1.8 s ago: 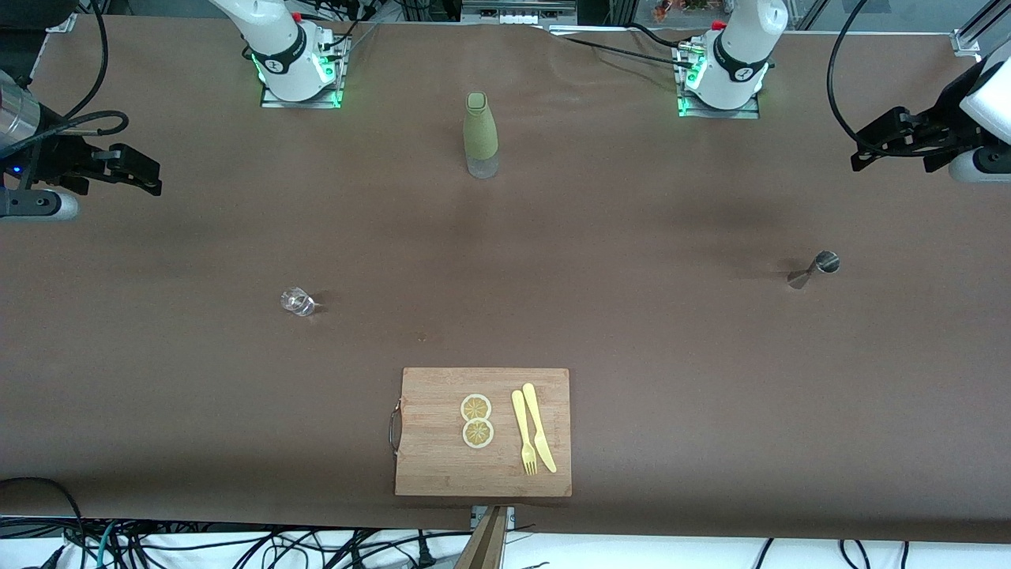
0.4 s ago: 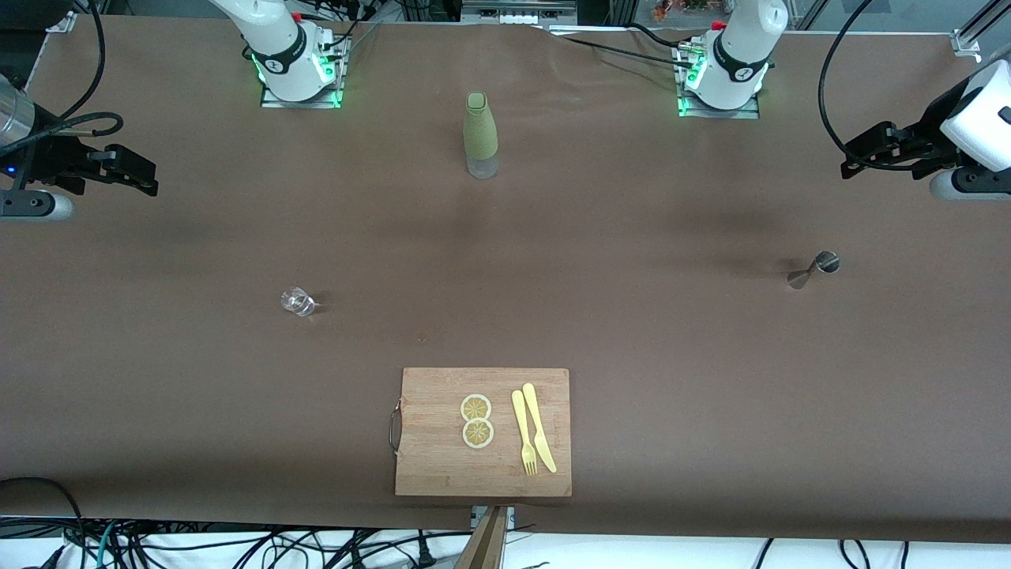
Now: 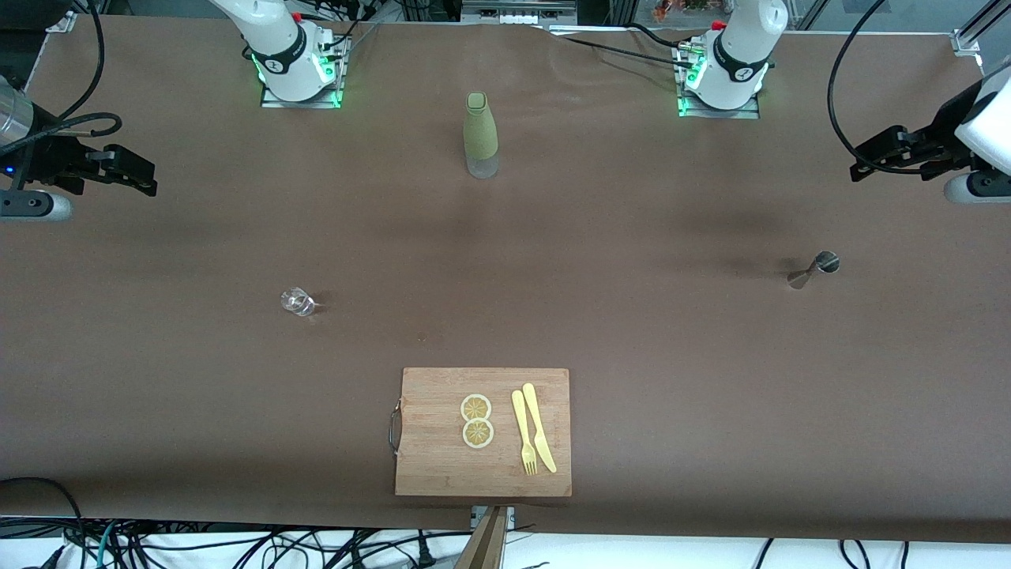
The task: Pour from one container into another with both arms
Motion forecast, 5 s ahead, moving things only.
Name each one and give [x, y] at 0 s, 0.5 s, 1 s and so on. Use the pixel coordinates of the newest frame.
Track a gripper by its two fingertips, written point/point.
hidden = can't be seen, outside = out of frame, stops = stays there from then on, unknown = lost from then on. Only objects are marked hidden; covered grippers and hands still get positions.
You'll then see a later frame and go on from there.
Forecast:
robot's left gripper: [854, 174]/[919, 172] [858, 170]/[922, 167] [860, 170]/[924, 167] [860, 170]/[924, 167] [863, 171]/[926, 167] [901, 187]/[960, 187] [927, 206]/[976, 222] [936, 225]/[963, 257] [897, 240]/[904, 282] [854, 259]/[854, 302] [834, 266]/[835, 306]
robot's right gripper: [82, 189]/[150, 190] [81, 188]/[149, 190] [81, 188]/[148, 190] [81, 188]/[148, 190] [79, 194]/[147, 196] [92, 206]/[157, 208] [108, 197]/[170, 197] [87, 245]/[137, 215] [176, 300]/[190, 256] [248, 325]/[251, 283] [265, 329]/[266, 286]

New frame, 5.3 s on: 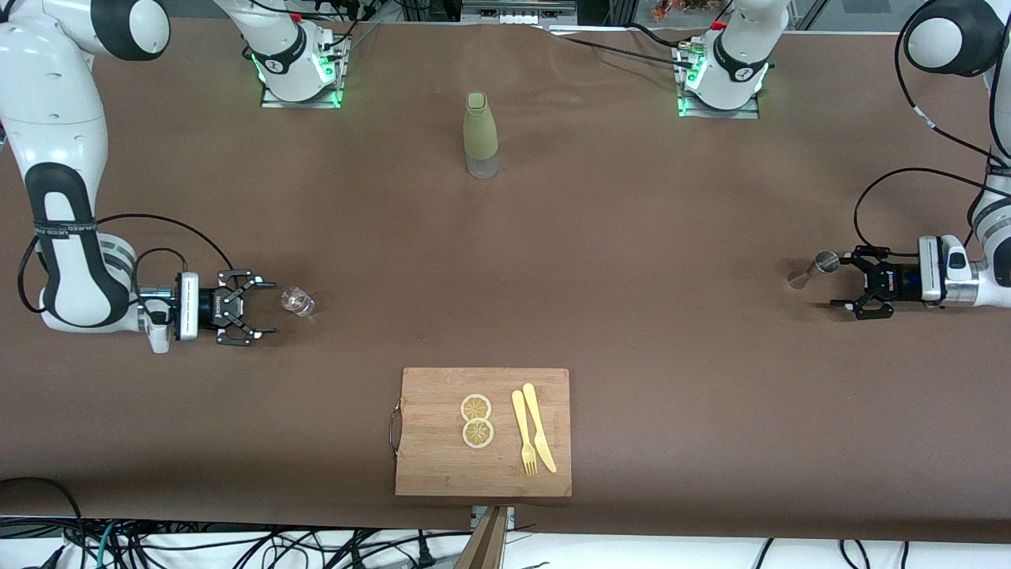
small clear glass: [297, 302] [297, 302] [297, 302] [297, 302] [297, 302] [297, 301] [297, 299] [298, 301] [300, 308] [304, 315] [316, 323]
robot's left gripper: [830, 264]/[831, 303] [812, 259]/[811, 296] [803, 253]/[800, 289] [801, 248]/[797, 284] [803, 247]/[799, 282] [805, 248]/[802, 278] [804, 249]/[801, 275] [801, 257]/[800, 267] [801, 259]/[800, 268] [809, 261]/[808, 269] [802, 274]/[802, 283]
robot's right gripper: [275, 328]/[275, 286] [290, 319]/[287, 278] [296, 314]/[293, 273] [303, 315]/[300, 275] [308, 317]/[305, 276] [313, 317]/[310, 278] [317, 310]/[315, 284] [319, 308]/[318, 289] [323, 316]/[323, 299] [329, 322]/[328, 307] [344, 331]/[344, 317]

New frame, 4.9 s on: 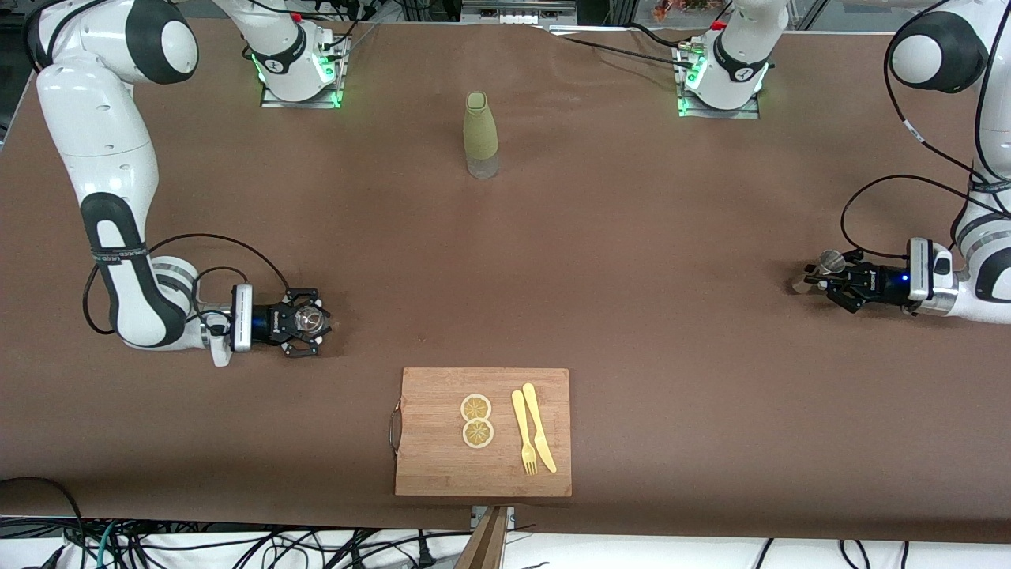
small clear glass: [311, 319] [339, 331] [369, 335] [387, 334] [380, 339] [384, 333] [384, 330] [385, 328] [384, 325] stops
metal jigger: [818, 272] [763, 294] [674, 315] [570, 329] [498, 325] [462, 322] [436, 317] [422, 313] stops
robot's left gripper: [806, 270]/[806, 279] [762, 290]/[760, 300] [663, 311]/[661, 321] [567, 323]/[565, 333] [497, 322]/[498, 332] [466, 316]/[468, 327] [439, 308]/[442, 318] [427, 303]/[430, 313] [428, 305]/[431, 315] [430, 308]/[433, 318] [434, 313]/[437, 323]
robot's right gripper: [339, 328]/[339, 314] [364, 341]/[364, 327] [397, 344]/[398, 329] [414, 341]/[414, 326] [405, 348]/[406, 333] [409, 339]/[409, 324] [407, 334]/[408, 319] [407, 333]/[408, 318] [403, 331]/[404, 317] [402, 329]/[403, 314] [408, 326]/[409, 311]

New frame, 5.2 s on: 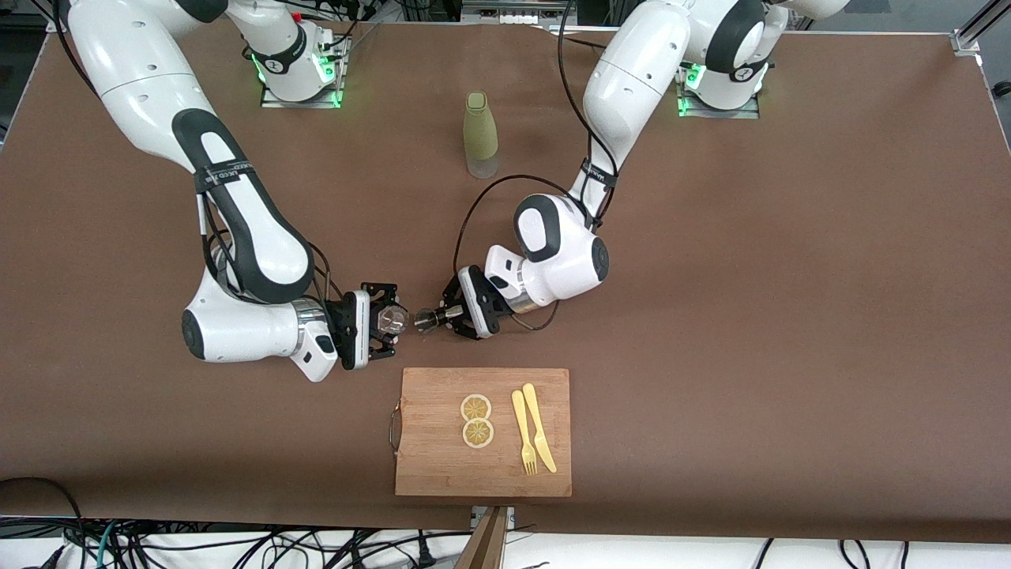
small clear glass: [392, 321] [397, 316] [403, 312] [404, 312] [404, 313] [413, 312] [418, 311] [402, 318] [377, 324] [350, 327] [315, 323]
metal jigger: [427, 321] [427, 321] [427, 321] [429, 320] [432, 319] [434, 316] [434, 313] [432, 313] [457, 318] [510, 323] [642, 298]
robot's left gripper: [434, 313]/[437, 323] [434, 314]/[437, 323] [434, 314]/[437, 323] [434, 314]/[436, 323] [437, 315]/[440, 324] [440, 313]/[443, 323] [440, 311]/[442, 320] [438, 310]/[441, 320] [440, 309]/[441, 319] [505, 318]/[505, 328] [635, 295]/[631, 304]
robot's right gripper: [409, 325]/[410, 310] [412, 321]/[413, 306] [415, 316]/[416, 301] [412, 316]/[414, 302] [410, 315]/[412, 303] [416, 316]/[418, 303] [422, 314]/[424, 300] [408, 323]/[410, 309] [391, 332]/[392, 317] [367, 335]/[366, 321] [340, 331]/[338, 318]

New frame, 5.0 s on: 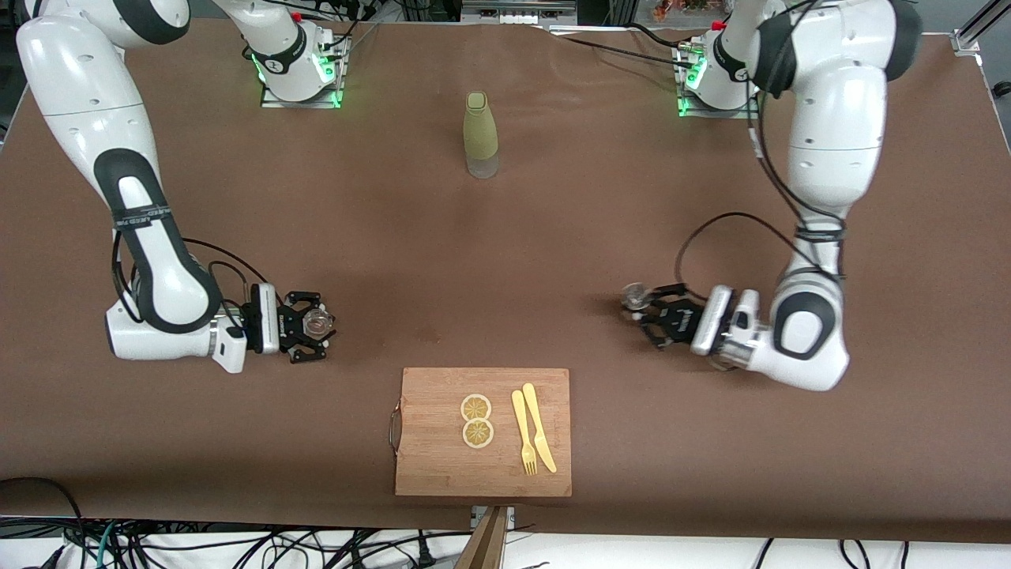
small clear glass: [318, 324] [289, 312] [281, 311] [274, 310] stops
metal jigger: [632, 300] [751, 272] [776, 266] [799, 262] [809, 262] stops
robot's left gripper: [624, 298]/[621, 307] [746, 267]/[742, 276] [794, 255]/[791, 264] [797, 258]/[793, 266] [802, 257]/[795, 274] [816, 257]/[804, 291] [887, 297]/[882, 335] [990, 278]/[989, 329] [985, 193]/outside [934, 166]/[1003, 199] [855, 157]/[923, 165]
robot's right gripper: [341, 332]/[340, 319] [313, 321]/[314, 309] [284, 325]/[287, 299] [207, 345]/[217, 304] [134, 354]/[155, 308] [112, 305]/[157, 272] [128, 221]/[185, 216] [105, 196]/[166, 193] [67, 177]/[135, 177] stops

